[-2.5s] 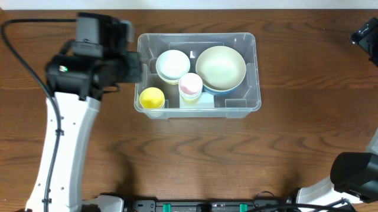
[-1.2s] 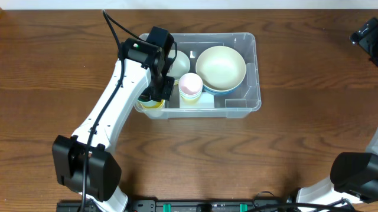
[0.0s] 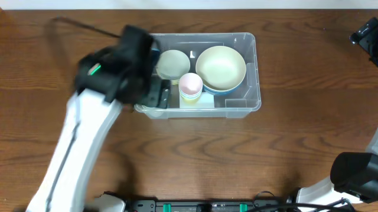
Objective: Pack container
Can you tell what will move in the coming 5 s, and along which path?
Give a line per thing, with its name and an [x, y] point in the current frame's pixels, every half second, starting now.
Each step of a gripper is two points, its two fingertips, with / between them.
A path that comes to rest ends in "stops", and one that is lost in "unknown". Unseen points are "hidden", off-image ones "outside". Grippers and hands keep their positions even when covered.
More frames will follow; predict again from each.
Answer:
robot's left gripper: [130, 93]/[163, 96] [89, 126]/[131, 132] [46, 182]/[94, 188] [32, 181]/[83, 182] [69, 109]/[112, 113] [97, 109]/[133, 115] [113, 114]/[144, 119] [111, 118]/[142, 121] stops

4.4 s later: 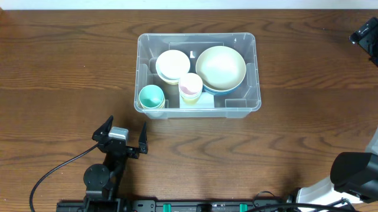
robot's right gripper: [361, 36]/outside [361, 36]/outside [317, 29]/[348, 48] [253, 20]/[288, 29] [302, 26]/[342, 31] [302, 90]/[341, 94] [290, 110]/[327, 111] [281, 115]/[315, 115] [278, 117]/[311, 117] stops

